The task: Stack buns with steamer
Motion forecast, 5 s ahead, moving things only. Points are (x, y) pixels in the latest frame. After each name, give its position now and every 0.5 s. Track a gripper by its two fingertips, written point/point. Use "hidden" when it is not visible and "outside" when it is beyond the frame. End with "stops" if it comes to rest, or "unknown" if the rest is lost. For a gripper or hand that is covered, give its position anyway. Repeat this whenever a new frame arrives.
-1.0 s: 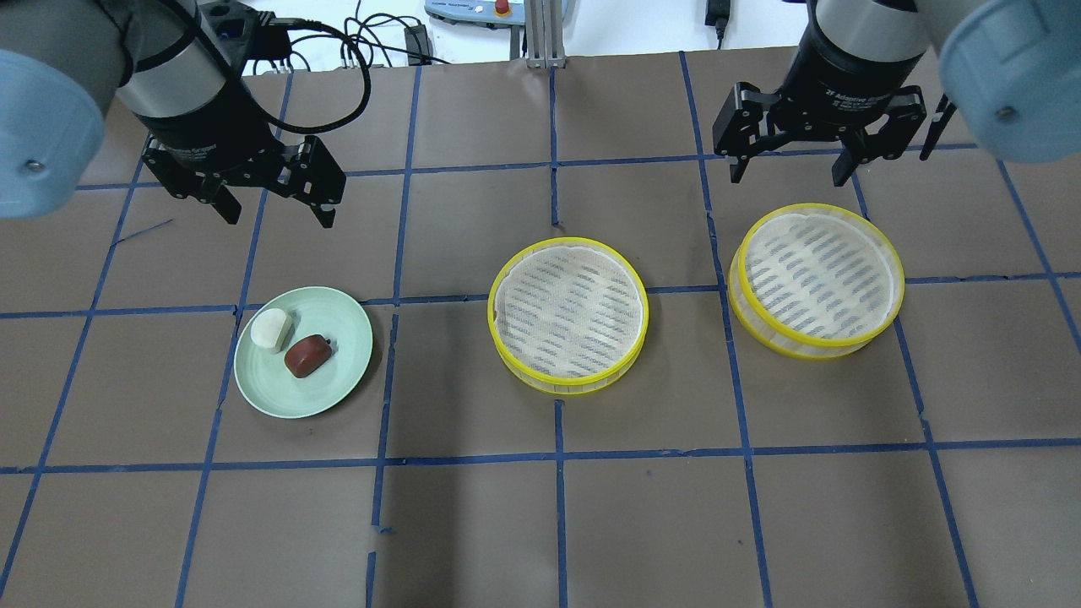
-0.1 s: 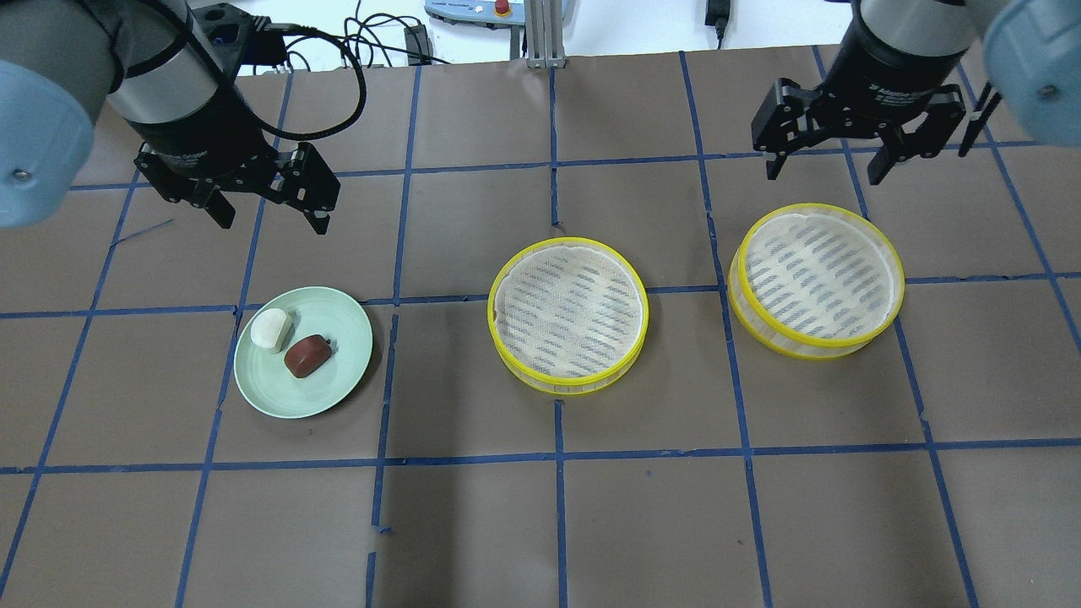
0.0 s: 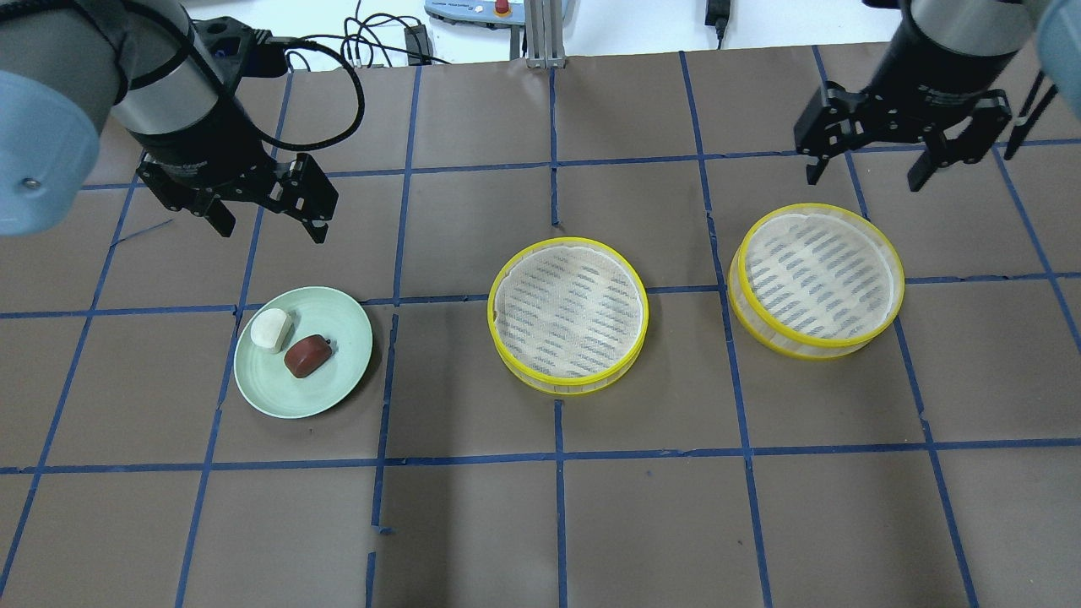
white bun: (270, 329) (270, 329) (270, 329) (271, 330) (272, 331) (289, 317) (408, 287) (493, 270) (532, 270) (542, 295) (529, 309)
yellow-rimmed steamer basket: (816, 280) (816, 280) (816, 280) (818, 281) (820, 282) (822, 280) (833, 269) (815, 259) (758, 253) (709, 255) (671, 258)
robot's left gripper: (235, 230)/(319, 235) (221, 268)/(291, 276) (207, 290)/(264, 298) (228, 310)/(281, 315) (253, 326)/(293, 329) (264, 316)/(277, 317) (367, 266)/(371, 265) (514, 271)/(517, 270) (521, 276)/(554, 263) (503, 278)/(565, 257) (442, 255)/(504, 244)
robot's right gripper: (816, 179)/(909, 185) (940, 224)/(1021, 228) (908, 248)/(973, 249) (879, 268)/(933, 267) (888, 274)/(908, 274) (894, 275)/(900, 275) (913, 257)/(918, 257) (912, 253)/(918, 253) (836, 244)/(842, 243) (773, 246)/(778, 246) (751, 251)/(756, 251)

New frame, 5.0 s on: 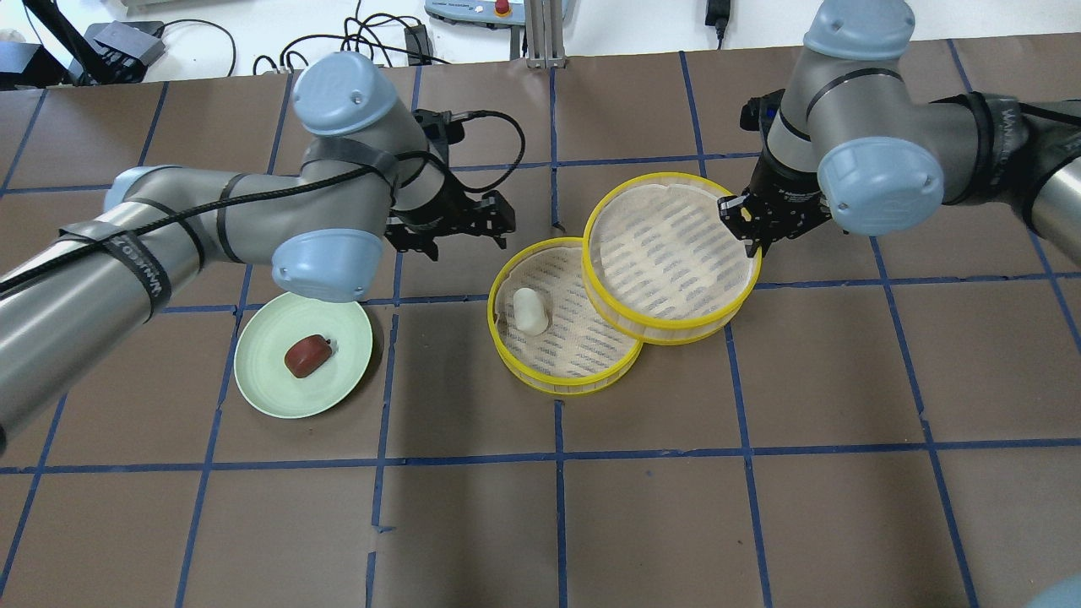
brown bun: (307, 355) (307, 355) (307, 355) (304, 356) (293, 323) (342, 282) (456, 250) (549, 240) (544, 246) stops
yellow-rimmed steamer basket: (671, 258) (607, 267) (579, 280) (567, 292) stops
robot's left gripper: (442, 255)/(504, 244) (311, 282)/(368, 283) (271, 331)/(326, 333) (289, 349)/(320, 350) (294, 319)/(300, 318) (321, 267)/(327, 266) (453, 236)/(459, 234) (534, 238)/(553, 228) (514, 247)/(577, 216) (433, 202)/(501, 191) (265, 197)/(346, 197)
robot's right gripper: (751, 251)/(756, 251) (687, 263)/(693, 263) (659, 275)/(665, 275) (647, 285)/(653, 285) (650, 293)/(656, 292) (638, 264)/(694, 263) (680, 186)/(767, 191) (721, 174)/(814, 183) (723, 196)/(818, 202) stops

